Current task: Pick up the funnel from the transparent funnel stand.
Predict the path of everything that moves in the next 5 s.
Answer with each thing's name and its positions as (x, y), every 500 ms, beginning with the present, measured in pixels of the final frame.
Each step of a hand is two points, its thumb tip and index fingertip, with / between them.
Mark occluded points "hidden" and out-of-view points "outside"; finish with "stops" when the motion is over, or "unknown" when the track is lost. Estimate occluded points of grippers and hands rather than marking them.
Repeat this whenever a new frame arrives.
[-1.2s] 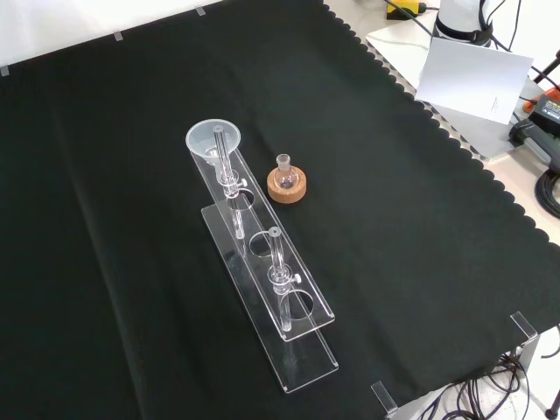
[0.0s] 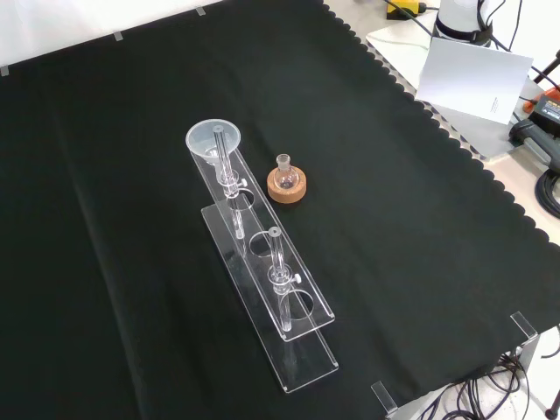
translucent plastic funnel: (213, 144) (213, 144) (213, 144) (213, 144) (213, 144) (213, 144) (213, 144) (213, 145) (213, 144) (211, 131) (215, 103)
white five-fingered robot hand: outside outside (244, 8)/(175, 0) (231, 72)/(155, 61) (248, 121)/(161, 116) (265, 143)/(174, 146) (261, 148)/(177, 158) (254, 150)/(175, 161) (246, 149)/(174, 159) (240, 137)/(172, 141) (241, 112)/(173, 108)

